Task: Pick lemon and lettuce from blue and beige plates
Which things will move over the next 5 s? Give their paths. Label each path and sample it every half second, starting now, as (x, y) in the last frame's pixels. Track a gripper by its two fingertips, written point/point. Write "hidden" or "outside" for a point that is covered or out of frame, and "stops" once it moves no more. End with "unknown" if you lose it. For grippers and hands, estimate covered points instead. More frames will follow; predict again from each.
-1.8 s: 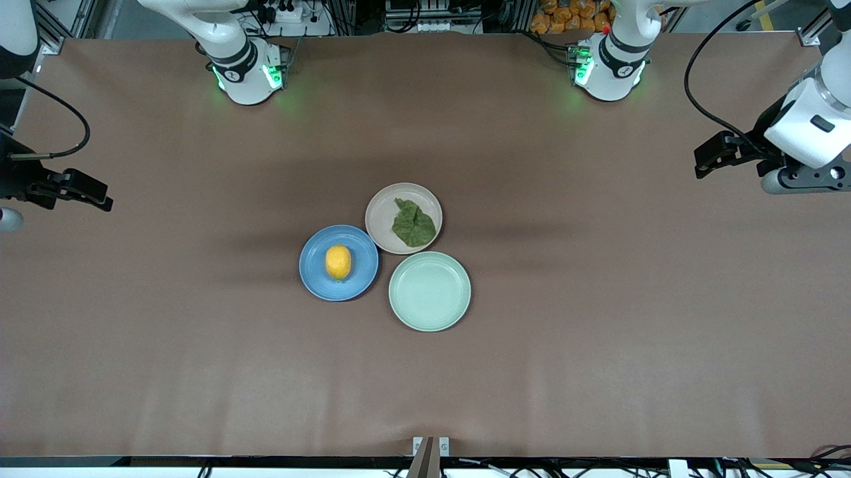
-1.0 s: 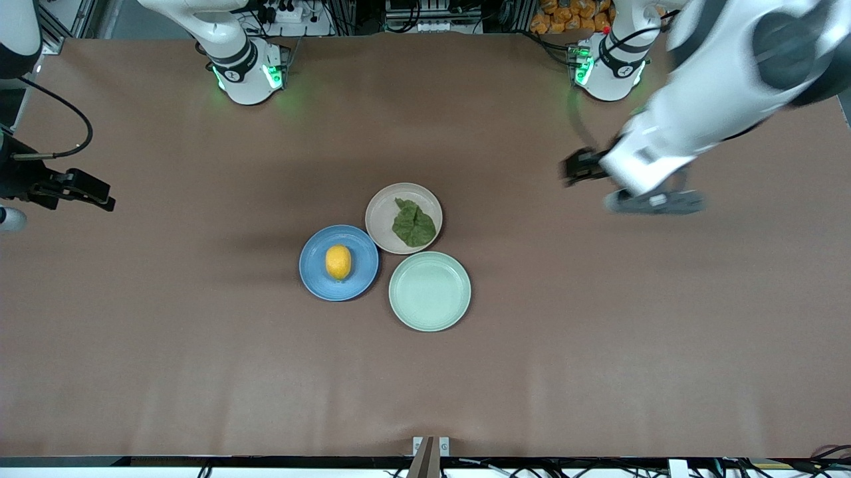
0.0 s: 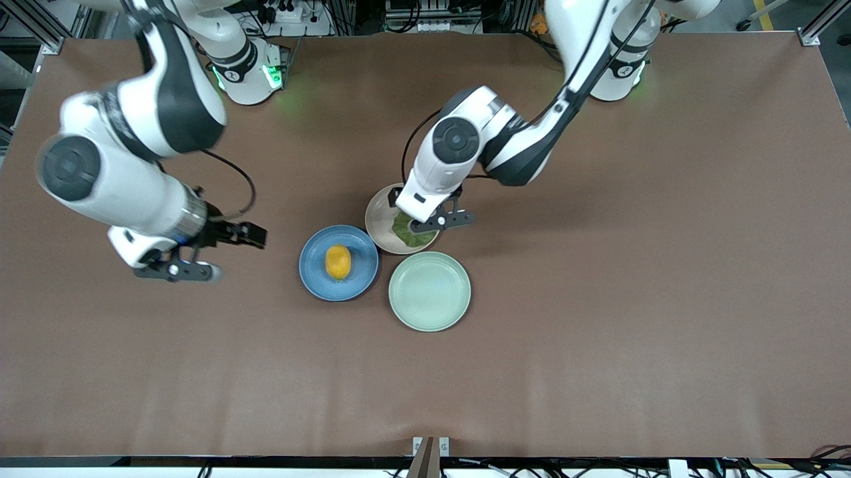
yellow lemon: (338, 262) (338, 262) (338, 262) (338, 262) (337, 263) (336, 265) (335, 267) (321, 268) (265, 267) (208, 266) (177, 265)
green lettuce leaf: (414, 223) (414, 223) (414, 223) (414, 223) hidden hidden hidden (481, 239) (528, 243) (575, 248) (606, 252)
robot's left gripper: (401, 206)/(438, 199) (395, 222)/(427, 212) (393, 219)/(424, 210) (399, 220)/(422, 213) (410, 221)/(412, 220) (416, 220)/(418, 220) (431, 220)/(432, 220) (478, 232)/(479, 231) (545, 240)/(546, 240) (600, 250)/(602, 250) (604, 250)/(606, 250)
robot's right gripper: (218, 242)/(262, 244) (264, 261)/(303, 266) (299, 265)/(336, 269) (312, 264)/(347, 268) (317, 261)/(351, 265) (317, 261)/(350, 265) (323, 262)/(345, 265) (314, 268)/(337, 268) (205, 284)/(231, 280) (144, 269)/(168, 265) (168, 264)/(189, 262)

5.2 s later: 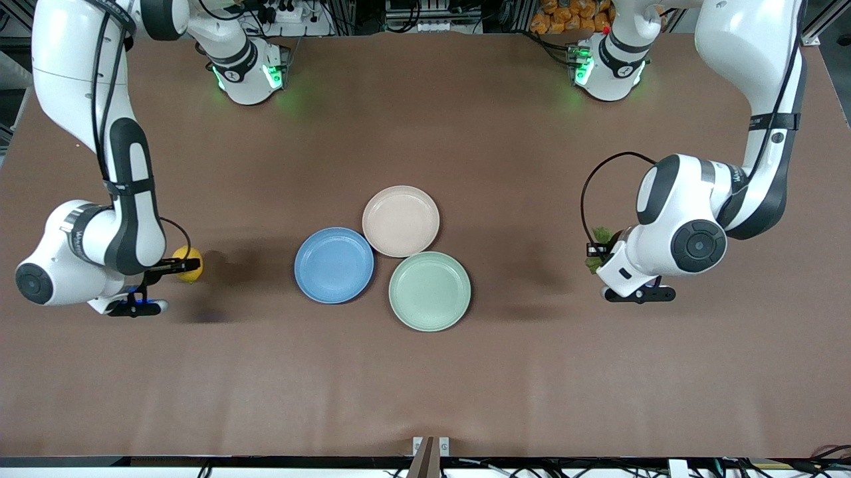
robot's left gripper: (604, 251)/(605, 251) (601, 250)/(603, 250) (610, 252)/(612, 252) (606, 262)/(626, 261) (621, 263)/(664, 259) (653, 235)/(705, 231) (675, 193)/(733, 188) (680, 178)/(737, 173) (708, 161)/(766, 156) stops
robot's right gripper: (175, 264)/(197, 262) (178, 262)/(205, 261) (157, 269)/(191, 267) (94, 261)/(135, 256) (34, 231)/(90, 220) (45, 222)/(97, 211) (59, 201)/(112, 189) (61, 201)/(114, 192) (60, 201)/(114, 194) (27, 197)/(86, 191) (9, 196)/(71, 191)

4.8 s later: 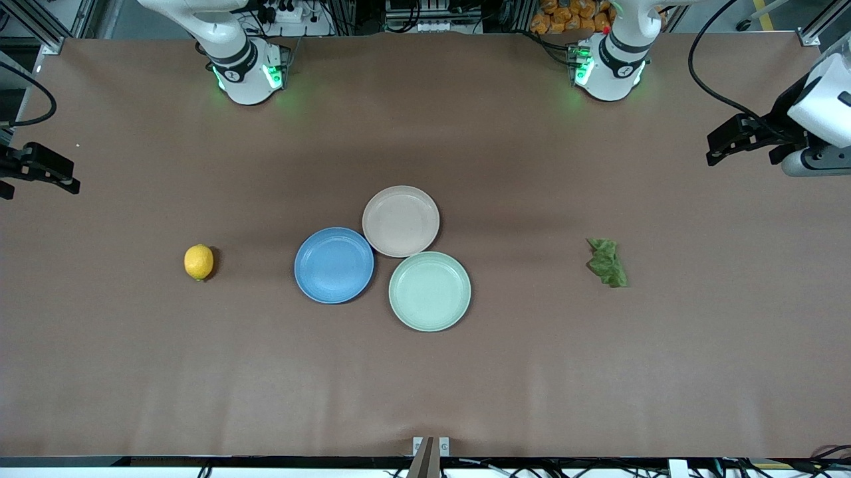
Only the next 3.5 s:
robot's right gripper: (15, 194)/(76, 188) (6, 196)/(67, 194) stops

